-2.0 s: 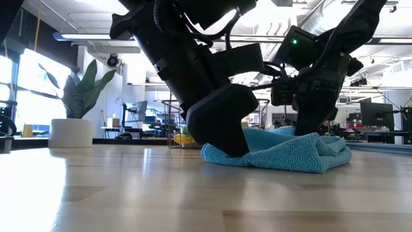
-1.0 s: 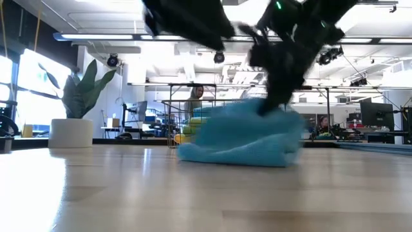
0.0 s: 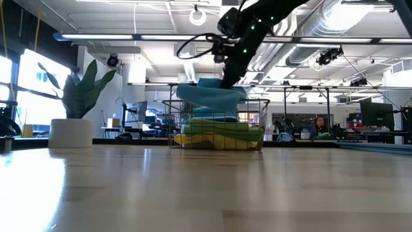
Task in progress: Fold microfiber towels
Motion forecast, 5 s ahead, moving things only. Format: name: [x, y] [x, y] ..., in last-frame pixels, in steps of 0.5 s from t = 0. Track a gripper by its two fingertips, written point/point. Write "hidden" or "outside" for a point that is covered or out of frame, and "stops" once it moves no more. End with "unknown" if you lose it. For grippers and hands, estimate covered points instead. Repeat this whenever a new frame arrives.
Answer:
blue microfiber towel: [212, 97] [213, 100] [213, 104] [213, 106] stops
robot's left gripper: outside outside [144, 15]/[144, 7] [142, 17]/[144, 12] [123, 37]/[125, 40] [76, 7]/[75, 5] [70, 22]/[70, 21] [95, 18]/[95, 18] [122, 39]/[122, 39] [124, 29]/[124, 29] [130, 51]/[130, 51]
robot's right gripper: [220, 93]/[220, 93] [221, 100]/[221, 100] [215, 98]/[215, 98] [221, 91]/[222, 87] [241, 59]/[241, 62] [266, 44]/[264, 50] [301, 56]/[298, 63] [319, 70]/[315, 78] [308, 55]/[306, 63] [307, 55]/[305, 61] [306, 66]/[305, 71]

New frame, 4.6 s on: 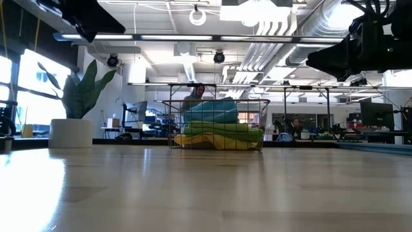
robot's left gripper: [125, 32]/[125, 32] [132, 60]/[132, 60] [133, 66]/[133, 66] [129, 70]/[129, 70] [129, 72]/[129, 72] [129, 72]/[129, 72] [123, 54]/[123, 53] [116, 38]/[116, 38] [110, 28]/[110, 28] [108, 24]/[108, 24] [108, 24]/[108, 24]
robot's right gripper: [307, 57]/[305, 63] [306, 70]/[306, 75] [309, 87]/[308, 90] [309, 86]/[308, 90] [309, 86]/[308, 90] [310, 87]/[308, 90] [311, 71]/[310, 75] [312, 66]/[311, 71] stops

